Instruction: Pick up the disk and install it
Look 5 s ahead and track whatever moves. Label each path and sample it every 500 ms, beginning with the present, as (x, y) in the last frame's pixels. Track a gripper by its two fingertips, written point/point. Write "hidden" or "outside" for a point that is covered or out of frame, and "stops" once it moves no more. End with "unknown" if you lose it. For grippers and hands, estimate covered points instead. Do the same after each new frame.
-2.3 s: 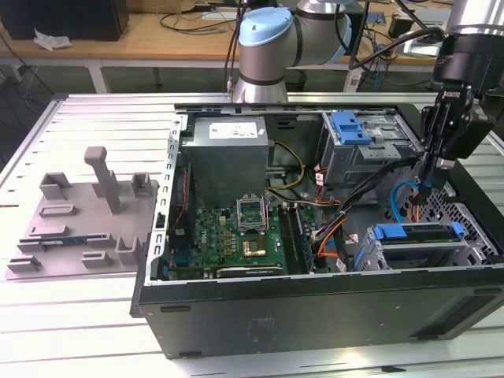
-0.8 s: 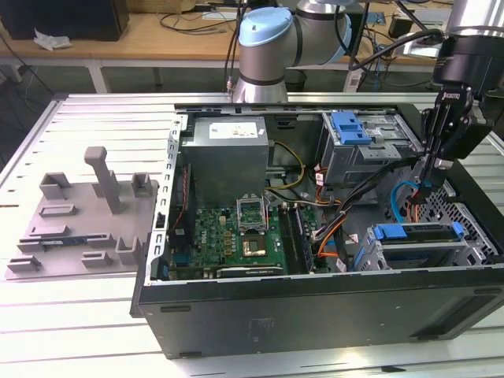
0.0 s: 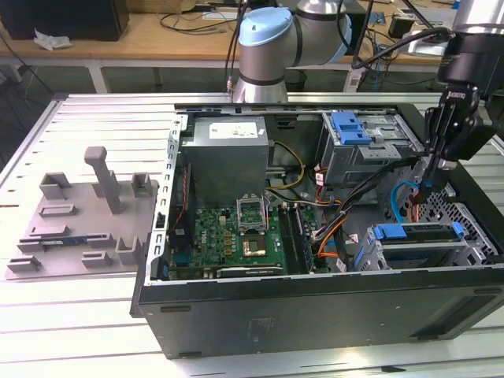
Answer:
black SATA power connector: (421, 198) (424, 199) (427, 201) (430, 205) (432, 207) stops
gripper: (434, 183)/(437, 184) (437, 191)/(440, 193) (439, 195)/(442, 197) (439, 202)/(441, 205) (438, 204)/(440, 207) (436, 203)/(438, 206) (438, 202)/(440, 205) (441, 201)/(443, 204) (441, 201)/(443, 204) (439, 205)/(441, 208) (439, 206)/(441, 210)

